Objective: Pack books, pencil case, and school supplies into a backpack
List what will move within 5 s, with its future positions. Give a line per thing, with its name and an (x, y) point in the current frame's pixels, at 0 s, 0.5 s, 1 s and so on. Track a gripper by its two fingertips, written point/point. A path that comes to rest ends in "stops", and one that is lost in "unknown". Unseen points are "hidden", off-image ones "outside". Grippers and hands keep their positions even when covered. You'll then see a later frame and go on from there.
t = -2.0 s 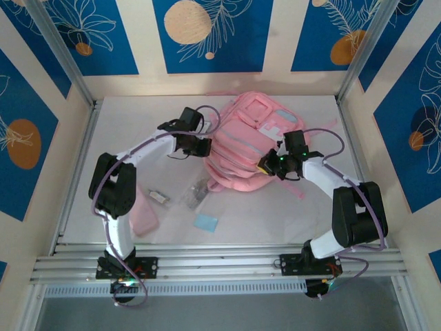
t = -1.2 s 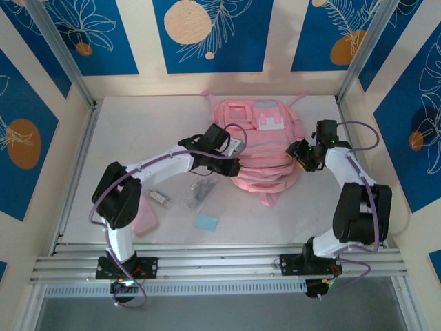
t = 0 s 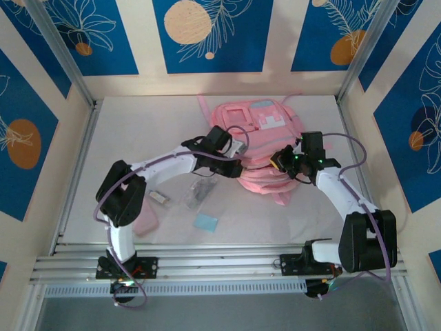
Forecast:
clear plastic stationery pouch: (200, 192) (200, 192) (200, 192) (200, 192) (199, 192) (200, 190) (201, 187) (207, 173) (218, 149) (229, 147) (275, 143)
robot's left gripper: (241, 172)/(241, 172) (220, 147)/(220, 147) (203, 141)/(216, 143) (186, 171)/(205, 175) (189, 182)/(206, 188) (192, 183)/(199, 185) (200, 183)/(200, 183) (200, 159)/(200, 159) (212, 142)/(212, 142) (214, 141)/(217, 139) (225, 142)/(238, 143)
robot's right gripper: (279, 157)/(279, 157) (278, 157)/(278, 157) (270, 155)/(270, 155) (258, 148)/(274, 163) (258, 149)/(274, 163) (258, 149)/(275, 163) (259, 148)/(275, 163) (248, 148)/(264, 160) (223, 152)/(236, 159) (227, 152)/(227, 152) (275, 146)/(275, 146)

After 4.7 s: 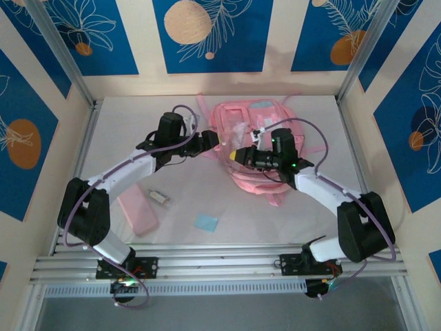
pink backpack: (258, 145) (258, 145) (257, 144) (257, 144) (257, 143) (257, 143) (256, 143) (253, 143) (251, 143) (246, 144) (241, 146)
clear plastic stationery pouch: (235, 146) (302, 141) (305, 145) (309, 149) (303, 151) (284, 150) (273, 149) hidden hidden hidden hidden
robot's left gripper: (210, 145)/(221, 139) (238, 145)/(251, 151) (249, 156)/(259, 166) (248, 159)/(256, 169) (252, 161)/(252, 161) (249, 136)/(249, 136) (250, 132)/(250, 132) (248, 130)/(248, 130) (244, 131)/(244, 131) (213, 141)/(230, 143) (159, 166)/(183, 162)
robot's right gripper: (236, 150)/(236, 151) (297, 150)/(297, 150) (308, 160)/(308, 161) (307, 161)/(307, 162) (311, 162)/(311, 163) (312, 160)/(312, 160) (269, 147)/(270, 148) (257, 131)/(259, 135) (272, 133)/(281, 145) (267, 144)/(285, 157) (245, 145)/(265, 155)

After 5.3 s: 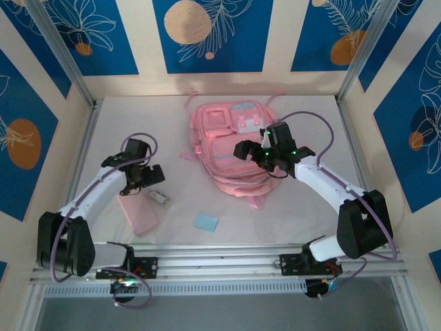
pink pencil case: (138, 209) (137, 209) (136, 210) (143, 203) (166, 168) (178, 158) (187, 155) (235, 141) (281, 138) (311, 146) (310, 146)
robot's left gripper: (133, 185)/(157, 176) (123, 205)/(146, 194) (124, 212)/(146, 201) (126, 208)/(146, 198) (151, 167)/(167, 154) (180, 158)/(195, 144) (183, 157)/(197, 143) (182, 135)/(202, 125) (221, 142)/(239, 148) (234, 156)/(247, 171) (241, 163)/(241, 163)
robot's right gripper: (242, 148)/(262, 156) (242, 148)/(262, 157) (242, 149)/(262, 158) (242, 149)/(262, 158) (225, 149)/(243, 154) (202, 161)/(217, 162) (199, 162)/(204, 162) (230, 150)/(235, 152) (306, 150)/(309, 155) (314, 156)/(317, 162) (311, 158)/(314, 164)

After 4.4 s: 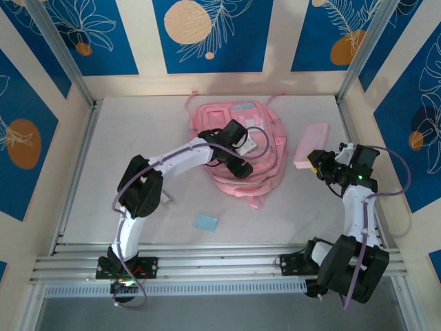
pink backpack: (238, 147) (239, 147) (240, 146) (238, 143) (236, 139) (237, 139) (239, 139) (239, 139) (238, 137) (231, 137) (231, 137)
pink pencil case: (311, 146) (311, 146) (307, 147) (258, 146) hidden hidden hidden hidden hidden hidden hidden
robot's left gripper: (234, 155)/(247, 170) (239, 162)/(241, 164) (241, 148)/(242, 149) (245, 128)/(246, 128) (248, 127)/(248, 127) (247, 126)/(247, 126) (230, 136)/(239, 133) (194, 145)/(204, 140) (206, 138)/(206, 138) (209, 151)/(209, 150) (209, 149)/(209, 149)
robot's right gripper: (314, 156)/(317, 162) (312, 158)/(314, 164) (312, 158)/(315, 164) (264, 156)/(268, 159) (246, 136)/(249, 141) (258, 132)/(267, 142) (275, 147)/(291, 158) (265, 161)/(279, 171) (264, 161)/(277, 170) (274, 144)/(286, 152) (253, 152)/(264, 156)

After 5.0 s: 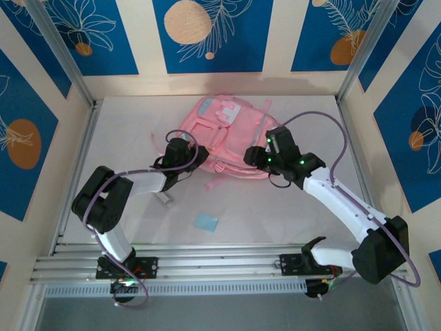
robot's left gripper: (209, 149)/(209, 149) (209, 149)/(209, 149) (205, 150)/(205, 150) (205, 152)/(205, 152) (206, 150)/(206, 150) (206, 152)/(206, 152) (205, 151)/(205, 151) (203, 148)/(203, 148) (205, 138)/(208, 136) (207, 162)/(214, 155) (226, 163)/(230, 159)
robot's right gripper: (255, 151)/(267, 155) (220, 159)/(228, 161) (214, 156)/(221, 157) (215, 157)/(223, 158) (218, 159)/(225, 160) (220, 161)/(222, 161) (225, 163)/(226, 163) (244, 174)/(244, 174) (263, 169)/(263, 169) (243, 171)/(243, 171) (241, 171)/(241, 171)

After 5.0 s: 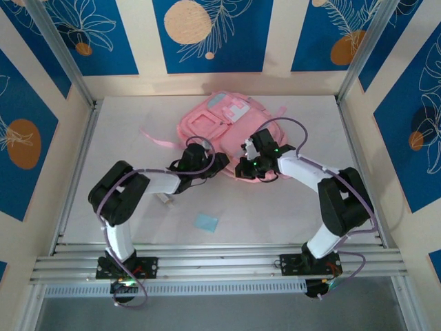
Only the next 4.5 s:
pink backpack: (233, 135) (233, 136) (229, 139) (221, 136) (223, 137) (224, 138) (225, 138) (225, 139) (223, 138) (220, 136)
robot's left gripper: (226, 163)/(230, 158) (226, 161)/(226, 161) (217, 162)/(217, 162) (195, 149)/(195, 149) (179, 151)/(189, 144) (194, 171)/(205, 163) (204, 173)/(210, 167) (206, 173)/(207, 172) (204, 171)/(204, 171) (202, 166)/(203, 166)
robot's right gripper: (241, 171)/(241, 171) (265, 172)/(265, 172) (276, 161)/(276, 161) (252, 169)/(252, 169) (234, 171)/(234, 171) (229, 175)/(231, 174) (230, 174)/(231, 174) (247, 173)/(247, 173) (273, 152)/(273, 151) (268, 131)/(268, 130)

